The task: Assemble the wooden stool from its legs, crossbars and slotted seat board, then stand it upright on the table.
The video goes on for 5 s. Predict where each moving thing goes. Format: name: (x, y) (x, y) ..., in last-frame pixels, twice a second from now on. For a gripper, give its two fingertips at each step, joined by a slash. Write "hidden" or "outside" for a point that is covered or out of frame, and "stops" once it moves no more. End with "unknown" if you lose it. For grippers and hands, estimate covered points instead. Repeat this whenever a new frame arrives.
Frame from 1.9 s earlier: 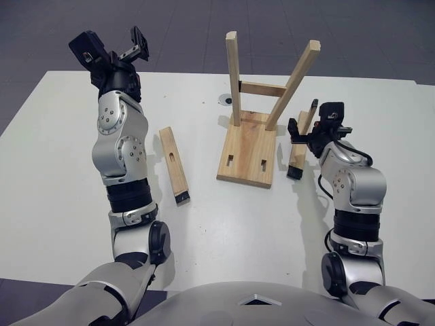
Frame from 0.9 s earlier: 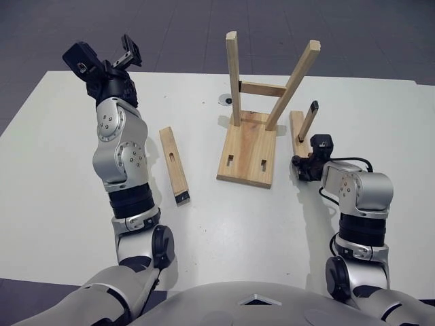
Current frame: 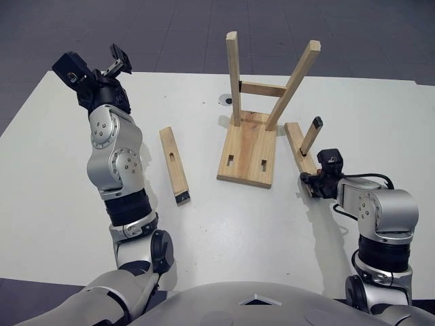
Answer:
left gripper: (73, 56)/(113, 44) (73, 57)/(113, 46) (81, 56)/(121, 47) (88, 59)/(126, 51) (88, 59)/(126, 52) (89, 59)/(126, 52) (89, 59)/(126, 52) (92, 60)/(129, 53) (94, 61)/(130, 55) (95, 63)/(131, 57) (94, 73)/(129, 65)
right gripper: (302, 176)/(318, 172) (293, 160)/(320, 154) (293, 96)/(332, 90) (299, 51)/(344, 48) (318, 13)/(370, 12) (305, 42)/(352, 41) (292, 72)/(334, 70) (310, 44)/(359, 40) (316, 31)/(366, 28) (297, 81)/(339, 76) (304, 96)/(349, 87)

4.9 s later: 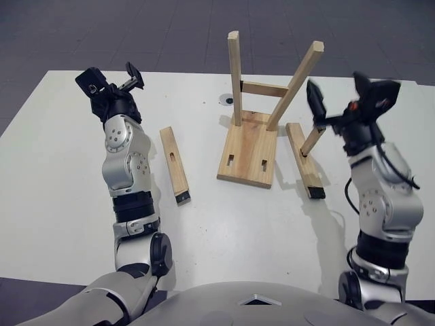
wooden leg with crossbar: (305, 156) (305, 156) (310, 146) (315, 137) (369, 74) (401, 16) (353, 21) (317, 32) (308, 39) (294, 41) (275, 42)
left gripper: (93, 70)/(128, 62) (99, 84)/(133, 77) (105, 88)/(138, 82) (110, 92)/(143, 87) (84, 63)/(127, 51) (54, 33)/(109, 12) outside outside outside outside (206, 0)/(231, 0)
right gripper: (309, 80)/(356, 72) (285, 160)/(319, 149) (295, 157)/(322, 149) (305, 154)/(325, 148) (366, 78)/(380, 74) (396, 15)/(411, 8) (328, 43)/(352, 29) (279, 69)/(308, 50) (274, 77)/(302, 57) (269, 88)/(297, 67) (263, 104)/(289, 80)

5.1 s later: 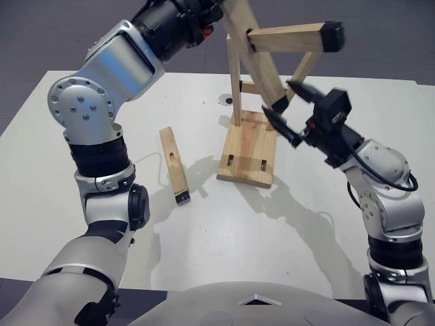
wooden leg with crossbar: (273, 42) (219, 84) (216, 107) (212, 116) (211, 119) (211, 120) (214, 122) (213, 122) (218, 126) (226, 129) (235, 130)
left gripper: (206, 0)/(231, 0) (176, 44)/(197, 42) (180, 72)/(199, 70) (179, 81)/(197, 80) (176, 85)/(194, 83) (177, 86)/(194, 86) (183, 87)/(200, 86) (179, 89)/(197, 88) (187, 93)/(205, 92) (200, 97)/(217, 98) (210, 100)/(229, 101)
right gripper: (262, 107)/(287, 81) (259, 187)/(281, 167) (249, 188)/(272, 170) (247, 185)/(271, 169) (247, 183)/(271, 168) (246, 181)/(271, 168) (246, 181)/(271, 168) (246, 180)/(272, 167) (246, 179)/(270, 165) (240, 180)/(264, 164) (235, 179)/(257, 162)

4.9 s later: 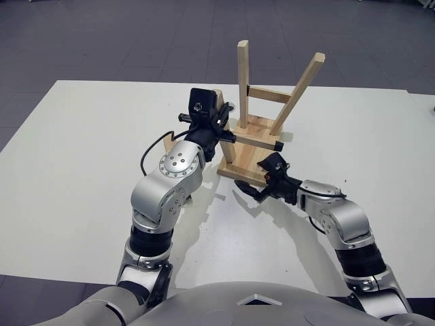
wooden stool seat with two attached legs: (264, 123) (265, 115) stops
wooden leg with crossbar: (235, 132) (235, 122) (236, 118) stops
slotted wooden leg: (175, 165) (175, 165) (175, 165) (174, 166) (169, 164) (119, 90) (71, 17) hidden (209, 2) (218, 4) (235, 7)
left gripper: (211, 101)/(228, 103) (207, 92)/(234, 93) (155, 95)/(193, 97) (141, 137)/(177, 139) (157, 163)/(178, 164) (104, 81)/(124, 82) (51, 0)/(76, 0) outside (212, 0)/(238, 0) (220, 0)/(245, 0) (225, 0)/(251, 0)
right gripper: (235, 181)/(257, 163) (237, 170)/(261, 153) (249, 168)/(275, 152) (277, 158)/(308, 145) (325, 81)/(358, 81) outside outside outside outside outside outside

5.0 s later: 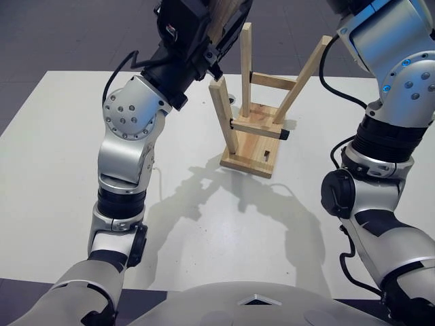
wooden stool seat with two attached legs: (266, 112) (266, 112) (266, 112) (266, 112) (266, 112) (265, 112) (273, 107) (275, 105) (277, 104) (277, 104) (273, 101)
wooden leg with crossbar: (236, 118) (236, 118) (236, 118) (236, 118) (236, 118) (235, 118) (253, 118) (259, 116) stops
slotted wooden leg: (229, 7) (319, 3) (331, 63) (321, 123) (328, 129) (326, 137) (336, 124) (337, 119) (333, 115) (329, 114) (318, 114)
left gripper: (229, 0)/(253, 0) (168, 0)/(226, 8) (131, 38)/(182, 42) (111, 68)/(148, 65) (105, 56)/(145, 51) (99, 52)/(140, 45) (101, 51)/(143, 44) (113, 48)/(156, 42) (119, 42)/(164, 37) (123, 32)/(171, 26) (135, 29)/(186, 24)
right gripper: outside outside outside (342, 92)/(348, 106) (354, 101)/(357, 115) (352, 109)/(355, 122) (358, 94)/(361, 108) (357, 89)/(361, 104) (347, 84)/(355, 98) (338, 83)/(349, 96) (320, 88)/(336, 96)

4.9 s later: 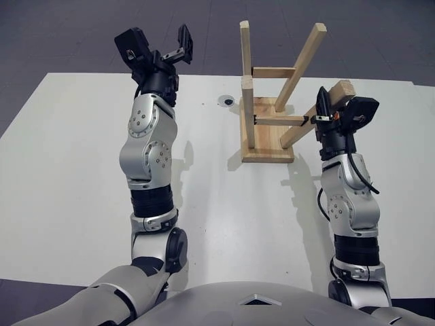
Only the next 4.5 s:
wooden stool seat with two attached legs: (273, 101) (269, 100) (266, 99) (270, 97) (277, 95) (281, 96) (281, 96) (284, 96) (288, 97) (291, 97)
wooden leg with crossbar: (261, 114) (257, 113) (254, 111) (257, 109) (262, 111) (260, 105) (262, 104) (268, 105) (272, 106) (276, 106)
slotted wooden leg: (319, 114) (314, 111) (311, 108) (315, 108) (322, 111) (319, 110) (319, 109) (326, 109) (330, 110) (334, 112)
left gripper: (134, 30)/(184, 24) (145, 23)/(199, 18) (151, 22)/(205, 17) (133, 40)/(179, 35) (104, 41)/(148, 33) (154, 59)/(194, 57) (201, 71)/(241, 73) (150, 74)/(187, 73) (179, 71)/(218, 76) (207, 68)/(250, 79)
right gripper: (322, 87)/(337, 95) (308, 94)/(332, 98) (314, 80)/(350, 81) (371, 4)/(422, 4) (314, 21)/(358, 25) (400, 0)/(434, 10) (339, 99)/(383, 103) (409, 111)/(434, 118) (384, 108)/(417, 112) (359, 104)/(399, 106)

